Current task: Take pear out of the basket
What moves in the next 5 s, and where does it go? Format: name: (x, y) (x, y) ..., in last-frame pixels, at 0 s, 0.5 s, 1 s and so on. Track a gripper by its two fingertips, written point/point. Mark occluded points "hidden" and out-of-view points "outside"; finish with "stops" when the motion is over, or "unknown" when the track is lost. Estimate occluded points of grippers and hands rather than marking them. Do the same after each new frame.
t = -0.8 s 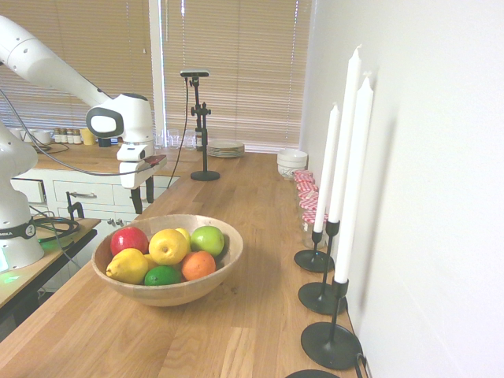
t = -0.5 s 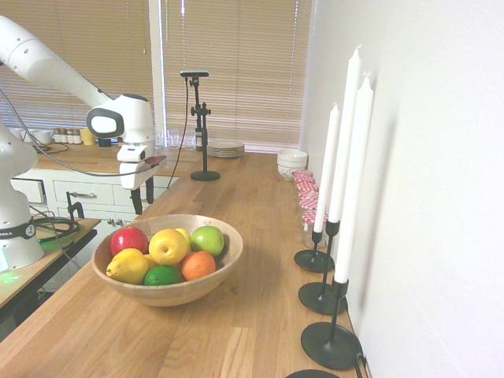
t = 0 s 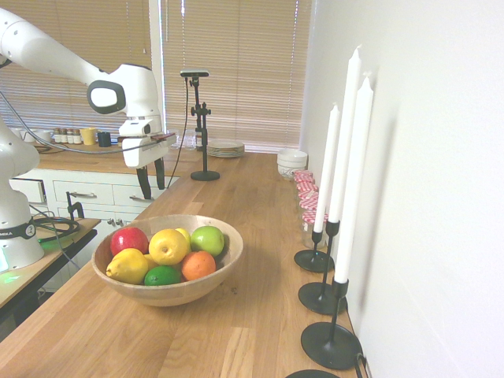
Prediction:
round yellow pear: (169, 246) (169, 246) (169, 246) (169, 246) (172, 246) (175, 248) (177, 249) (176, 248) (176, 196) (188, 144) (193, 144)
robot gripper: (148, 198)/(161, 189) (138, 211)/(157, 199) (127, 224)/(152, 210) (128, 241)/(155, 224) (139, 262)/(163, 239) (152, 269)/(174, 241) (162, 274)/(181, 245) (165, 275)/(182, 248) (168, 221)/(182, 200) (183, 164)/(193, 151) (189, 161)/(197, 152)

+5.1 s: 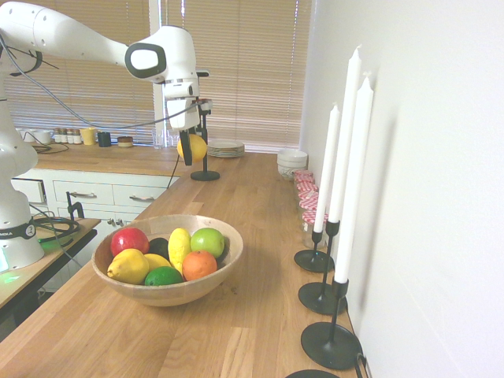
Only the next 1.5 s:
round yellow pear: (192, 148) (193, 187) (198, 205) (203, 214)
robot gripper: (188, 165)/(196, 156) (187, 204)/(195, 193) (193, 223)/(200, 210) (196, 224)/(205, 211)

